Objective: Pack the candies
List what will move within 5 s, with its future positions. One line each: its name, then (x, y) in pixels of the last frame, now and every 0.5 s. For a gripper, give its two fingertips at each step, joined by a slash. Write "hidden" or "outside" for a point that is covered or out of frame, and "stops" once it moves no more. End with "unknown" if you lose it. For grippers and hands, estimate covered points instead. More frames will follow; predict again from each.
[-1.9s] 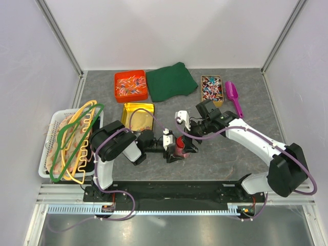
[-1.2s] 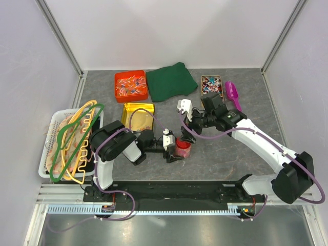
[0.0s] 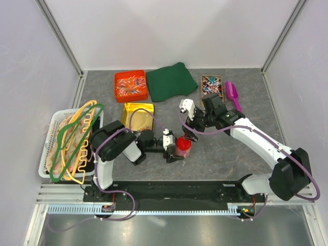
robot's right gripper: (183, 137)/(189, 122) (181, 137)/(187, 122) (186, 135)/(192, 120) (186, 141)/(191, 126) (183, 141)/(187, 126) (178, 143)/(182, 128) (182, 144)/(185, 128) (183, 149)/(185, 133) (182, 151)/(183, 135) (182, 148)/(183, 137) (182, 147)/(183, 136)

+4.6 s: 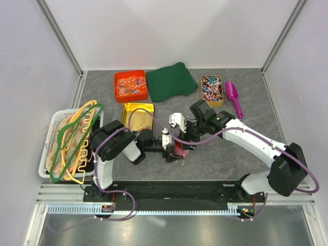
robot's right gripper: (182, 148)/(183, 137) (182, 147)/(183, 136) (180, 146)/(180, 135) (183, 148)/(183, 136) (182, 148)/(182, 137) (181, 149)/(182, 137) (184, 150)/(185, 134) (183, 138)/(186, 126) (180, 134)/(181, 131) (183, 138)/(184, 134) (186, 139)/(187, 138)

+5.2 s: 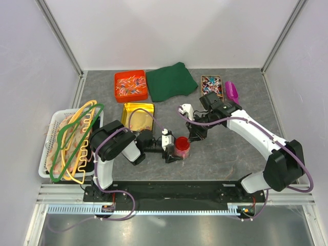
robot's right gripper: (188, 142)/(188, 140) (191, 147)/(191, 145) (183, 138)/(185, 131) (180, 137)/(181, 132) (183, 139)/(183, 137) (187, 140)/(187, 140) (192, 150)/(192, 148) (181, 137)/(182, 132) (180, 138)/(181, 135) (183, 140)/(183, 138) (185, 140)/(185, 139)

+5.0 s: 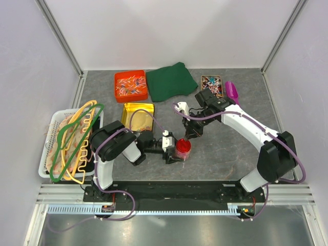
robot's right gripper: (185, 140)/(185, 139) (185, 140)/(185, 139) (193, 152)/(193, 152) (193, 148)/(195, 134) (183, 144)/(180, 128) (177, 139)/(175, 131) (183, 134)/(183, 132) (185, 136)/(185, 136) (191, 144)/(191, 143) (193, 145)/(193, 140) (204, 116)/(217, 105)

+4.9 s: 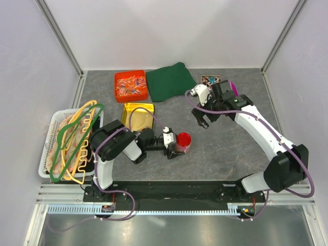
robot's right gripper: (199, 124)/(210, 112) (203, 107)/(217, 98) (196, 108)/(209, 100) (182, 129)/(187, 120) (178, 139)/(181, 132) (180, 137)/(181, 134) (181, 136)/(182, 134) (187, 137)/(187, 135) (187, 141)/(187, 139) (188, 144)/(189, 140) (194, 151)/(196, 141)

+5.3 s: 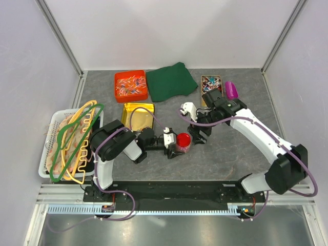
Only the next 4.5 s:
robot's right gripper: (192, 143)/(194, 131) (181, 134)/(181, 134) (179, 134)/(179, 134) (184, 136)/(185, 130) (190, 145)/(188, 128) (184, 145)/(181, 129) (184, 146)/(181, 133) (183, 145)/(182, 133) (179, 143)/(183, 132) (178, 148)/(185, 133)

